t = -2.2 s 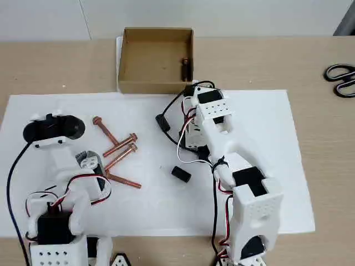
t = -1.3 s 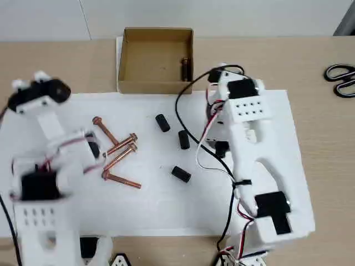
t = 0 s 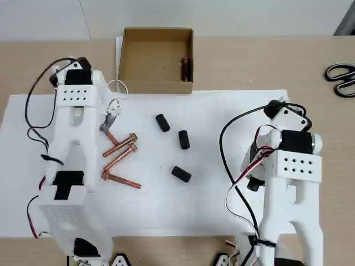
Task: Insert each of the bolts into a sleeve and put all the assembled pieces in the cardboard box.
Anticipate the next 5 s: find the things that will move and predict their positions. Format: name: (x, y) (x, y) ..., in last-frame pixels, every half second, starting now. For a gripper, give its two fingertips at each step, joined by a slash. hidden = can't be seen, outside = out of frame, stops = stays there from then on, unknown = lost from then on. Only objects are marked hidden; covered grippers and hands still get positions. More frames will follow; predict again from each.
copper bolt: (106, 131) (106, 131) (106, 132) (107, 132) (108, 132) (104, 136) (95, 104) (95, 84) (101, 100) (106, 145) (106, 158)
black sleeve: hidden hidden hidden hidden hidden hidden hidden hidden hidden (205, 183) (183, 181)
left gripper: (100, 128)/(113, 117) (93, 120)/(106, 110) (94, 126)/(112, 115) (95, 129)/(109, 120) (99, 131)/(108, 124) (95, 133)/(103, 128) (87, 100)/(94, 96) (86, 76)/(94, 72) (92, 91)/(101, 87) (98, 137)/(109, 134) (98, 153)/(109, 150)
right gripper: (253, 167)/(262, 172) (261, 169)/(270, 174) (261, 169)/(270, 174) (261, 169)/(270, 174) (261, 169)/(270, 174) (261, 169)/(270, 174) (253, 166)/(262, 171) (236, 157)/(247, 158) (217, 170)/(230, 167) (195, 183)/(210, 177) (173, 178)/(187, 171)

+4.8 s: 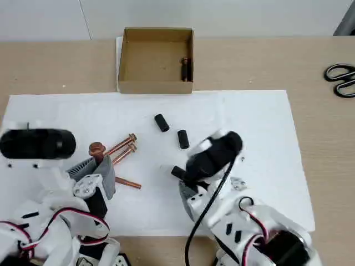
copper bolt: (103, 163) (109, 150) (123, 153) (138, 155) (143, 156) (145, 155) (145, 155) (145, 156) (150, 171) (150, 175) (152, 175)
black sleeve: (191, 185) (172, 176) (162, 174) (157, 179) (157, 181) (158, 181) (159, 183) (157, 180) stops
left gripper: (96, 158)/(108, 156) (100, 146)/(112, 142) (114, 147)/(128, 144) (128, 146)/(141, 144) (133, 147)/(145, 144) (135, 145)/(148, 143) (135, 145)/(147, 143) (134, 146)/(147, 145) (140, 162)/(153, 163) (140, 167)/(152, 170) (140, 167)/(153, 174)
right gripper: (180, 182)/(195, 175) (161, 173)/(176, 166) (151, 171)/(166, 164) (145, 178)/(160, 170) (146, 180)/(160, 172) (147, 181)/(162, 173) (149, 183)/(164, 175) (146, 180)/(160, 172) stops

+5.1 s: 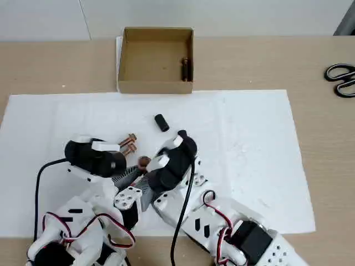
copper bolt: (152, 176) (156, 184) (160, 179) (168, 149) (172, 94) (175, 49) hidden hidden hidden hidden hidden
black sleeve: (155, 182) (156, 182) (160, 176) (167, 146) (171, 90) (174, 47) (171, 53) hidden hidden hidden hidden
left gripper: (140, 167)/(153, 175) (142, 163)/(157, 179) (132, 153)/(143, 165) (113, 143)/(120, 143) (109, 145)/(115, 145) (105, 146)/(111, 146) (105, 145)/(110, 145) (105, 147)/(111, 147) (95, 146)/(101, 146) (87, 145)/(93, 145) (87, 145)/(93, 145)
right gripper: (145, 182)/(159, 173) (146, 182)/(160, 173) (149, 175)/(164, 167) (157, 144)/(171, 137) (163, 90)/(175, 85) (167, 47)/(178, 44) (165, 55)/(175, 51) (164, 55)/(180, 50) (163, 43)/(179, 38) (166, 63)/(183, 60) (147, 78)/(164, 74)

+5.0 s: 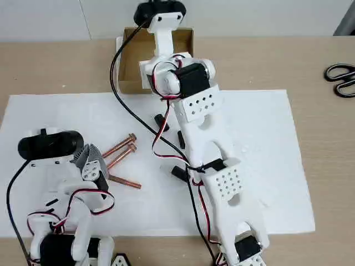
left gripper: (87, 145)/(93, 145) (86, 144)/(92, 144) (86, 144)/(92, 144) (86, 144)/(92, 144) (86, 144)/(92, 144) (86, 144)/(92, 144) (86, 145)/(92, 145) (86, 144)/(92, 144) (84, 135)/(90, 135) (85, 126)/(92, 126) (89, 121)/(97, 121)
right gripper: (147, 78)/(164, 74) (160, 96)/(177, 94) (164, 116)/(181, 114) (168, 127)/(185, 125) (173, 135)/(189, 133) (175, 139)/(190, 137) (179, 139)/(189, 137) (178, 131)/(188, 129) (187, 125)/(197, 125) (222, 138)/(232, 140) (250, 151)/(261, 155)

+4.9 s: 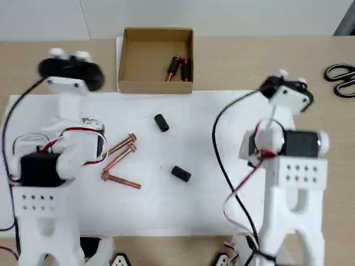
copper bolt: (120, 146) (120, 146) (120, 146) (120, 146) (120, 146) (120, 145) (120, 144) (120, 143) (122, 141) (121, 135) (120, 120)
left gripper: (85, 119)/(93, 119) (104, 127)/(114, 129) (115, 135)/(127, 138) (115, 127)/(125, 136) (120, 132)/(130, 143) (122, 133)/(131, 144) (123, 133)/(131, 144) (125, 134)/(131, 144) (127, 132)/(132, 139) (127, 126)/(132, 132) (125, 110)/(131, 116)
right gripper: (249, 149)/(260, 152) (255, 163)/(266, 167) (258, 172)/(270, 176) (258, 172)/(270, 176) (262, 172)/(273, 177) stops

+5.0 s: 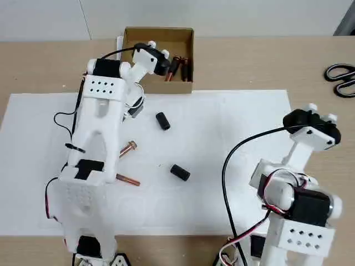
copper bolt: (120, 120) (109, 95) (103, 81) (95, 106) (109, 117) (129, 125) (143, 132) (149, 137) (154, 142) (156, 143) (159, 145)
black sleeve: hidden hidden (237, 161) (209, 154) (192, 159) (177, 168) (168, 174) (170, 172) stops
left gripper: (125, 110)/(131, 116) (108, 84)/(116, 88) (97, 68)/(107, 68) (85, 92)/(96, 89) (98, 103)/(109, 100) (117, 112)/(128, 108) (131, 119)/(143, 115) (138, 123)/(150, 120) (144, 127)/(156, 124) (146, 128)/(158, 125) (150, 129)/(162, 127)
right gripper: (262, 172)/(274, 177) (249, 167)/(262, 170) (229, 161)/(243, 161) (199, 155)/(215, 150) (182, 161)/(197, 154) (167, 170)/(182, 162) (158, 176)/(173, 167) (159, 174)/(175, 166) stops

